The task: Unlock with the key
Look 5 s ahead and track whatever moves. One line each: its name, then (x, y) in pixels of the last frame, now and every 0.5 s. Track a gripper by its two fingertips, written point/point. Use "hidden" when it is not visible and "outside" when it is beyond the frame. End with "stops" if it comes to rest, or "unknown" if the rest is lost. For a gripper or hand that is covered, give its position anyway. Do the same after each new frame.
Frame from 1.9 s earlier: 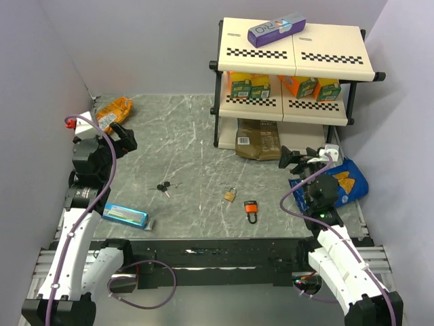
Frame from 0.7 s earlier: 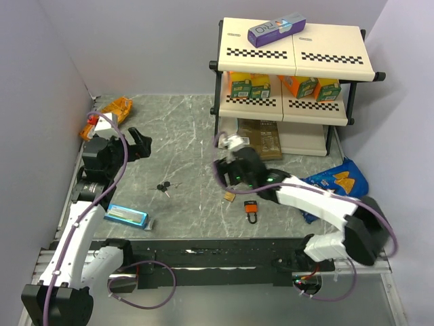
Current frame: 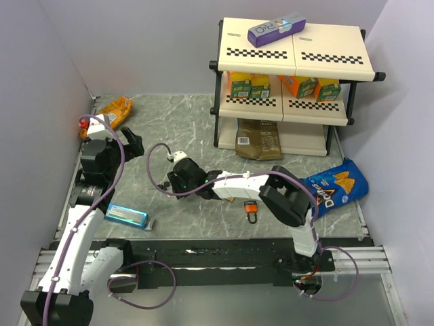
small silver key: hidden hidden hidden hidden (191, 176) (207, 173) (217, 174) (228, 170) (230, 164) (230, 160) (231, 160)
robot's left gripper: (116, 143)/(139, 137) (118, 143)/(142, 137) (118, 143)/(142, 138) (117, 144)/(141, 137) (128, 142)/(152, 140) (181, 152)/(192, 165) (210, 156)/(212, 171) (230, 168)/(228, 185) (225, 158)/(234, 176) (228, 160)/(239, 174) (231, 161)/(236, 168)
robot's right gripper: (173, 192)/(180, 188) (172, 186)/(176, 184) (173, 185)/(176, 184) (173, 185)/(173, 185) (184, 182)/(184, 182) (208, 168)/(208, 168) (216, 167)/(216, 167) (227, 163)/(227, 163) (230, 156)/(230, 156) stops

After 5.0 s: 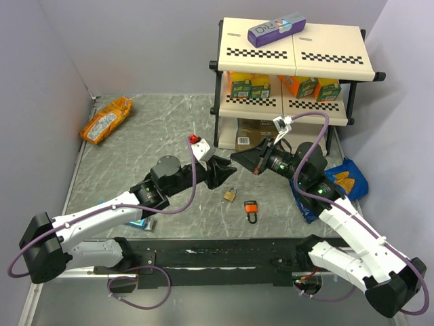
small silver key: (231, 160) (232, 162) hidden hidden hidden hidden hidden hidden hidden (229, 175) (233, 170)
robot's left gripper: (231, 161)/(236, 168) (235, 167)/(235, 167) (234, 194)/(234, 194) (233, 214)/(233, 214) (232, 215)/(232, 215) (232, 215)/(232, 215) (232, 215)/(232, 215) (232, 215)/(232, 215) (223, 185)/(227, 204) (208, 164)/(215, 173) (220, 166)/(222, 171)
robot's right gripper: (231, 154)/(231, 154) (231, 156)/(231, 156) (234, 173)/(243, 168) (235, 196)/(237, 191) (232, 205)/(233, 202) (232, 206)/(232, 204) (232, 207)/(233, 205) (232, 206)/(232, 206) (236, 197)/(236, 197) (234, 172)/(234, 172) (237, 166)/(237, 166)

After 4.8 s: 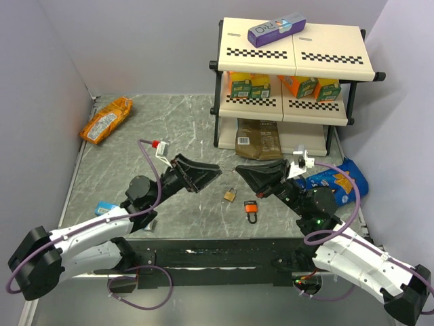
small silver key: (233, 170) (231, 170) (233, 170) (234, 170) (234, 170) hidden hidden hidden hidden hidden (221, 205)
robot's left gripper: (218, 165)/(221, 170) (225, 164)/(225, 169) (230, 166)/(230, 169) (232, 168)/(232, 169) (231, 169)/(231, 169) (227, 175)/(227, 175) (223, 198)/(223, 198) (222, 201)/(222, 201) stops
robot's right gripper: (236, 166)/(236, 166) (236, 167)/(236, 167) (235, 167)/(235, 167) (236, 166)/(236, 166) (236, 166)/(236, 166) (236, 181)/(242, 172) (225, 201)/(228, 193) (224, 202)/(225, 199) (223, 202)/(223, 201) stops

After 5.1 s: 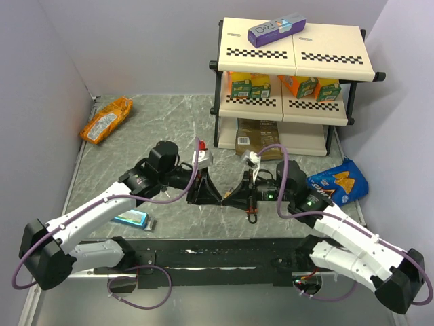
small silver key: (221, 205) (224, 194) (226, 189) (226, 187) (225, 188) (226, 193) hidden hidden hidden hidden hidden
robot's left gripper: (221, 198)/(221, 202) (214, 180)/(218, 192) (219, 178)/(222, 184) (223, 179)/(224, 182) (225, 181)/(225, 181) (226, 188)/(226, 188) (226, 192)/(226, 192) stops
robot's right gripper: (222, 202)/(222, 202) (228, 195)/(228, 195) (228, 187)/(228, 187) (228, 186)/(228, 186) (226, 187)/(226, 187) (226, 197)/(228, 191) (223, 201)/(224, 198) (224, 202)/(225, 197) (224, 201)/(226, 196) (225, 200)/(226, 197) (224, 200)/(224, 200)

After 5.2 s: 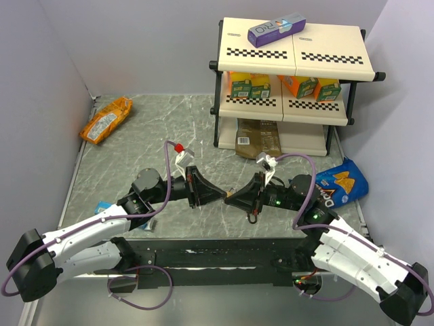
small silver key: hidden (239, 179) (267, 165) (269, 171) (268, 173) (268, 174) (268, 174) (270, 176) (260, 179) (234, 182) (218, 181)
brass padlock: (230, 195) (230, 195) (230, 195) (230, 195) hidden hidden hidden hidden hidden hidden (216, 170)
robot's left gripper: (226, 194)/(226, 194) (219, 176)/(229, 188) (220, 182)/(238, 191) (219, 185)/(237, 194) (220, 189)/(234, 198) (224, 190)/(235, 198) (229, 194)/(233, 197) (226, 186)/(232, 188) (213, 164)/(219, 163) stops
robot's right gripper: (225, 199)/(225, 199) (240, 180)/(240, 180) (267, 167)/(267, 167) (270, 174)/(270, 174) (268, 176)/(268, 176) (267, 175)/(267, 175) (267, 176)/(267, 176) (271, 180)/(271, 180) (265, 181)/(265, 181) (230, 187)/(230, 187) (217, 180)/(217, 180)

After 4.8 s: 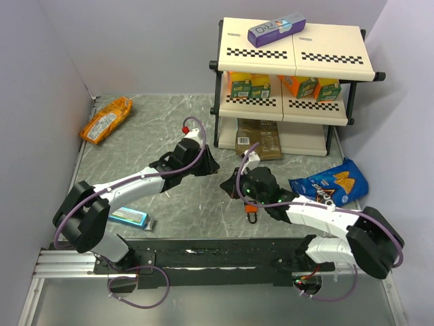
small silver key: (220, 182) (215, 179) (214, 177) (214, 176) (214, 176) (215, 176) (215, 175) (216, 174) (217, 172) (219, 171) (222, 171)
robot's left gripper: (212, 166)/(218, 166) (212, 166)/(218, 166) (212, 166)/(218, 166) (212, 166)/(218, 166) (212, 166)/(218, 165) (212, 166)/(218, 165) (213, 165)/(219, 165) (213, 163)/(220, 163) (216, 161)/(222, 161) (219, 161)/(225, 161) (220, 160)/(226, 161)
robot's right gripper: (221, 185)/(221, 185) (214, 180)/(214, 180) (213, 180)/(213, 180) (214, 180)/(214, 180) (215, 179)/(215, 179) (215, 179)/(215, 179) (215, 178)/(215, 178) (216, 176)/(216, 176) (217, 174)/(217, 174) (220, 173)/(220, 173) (222, 172)/(222, 172)

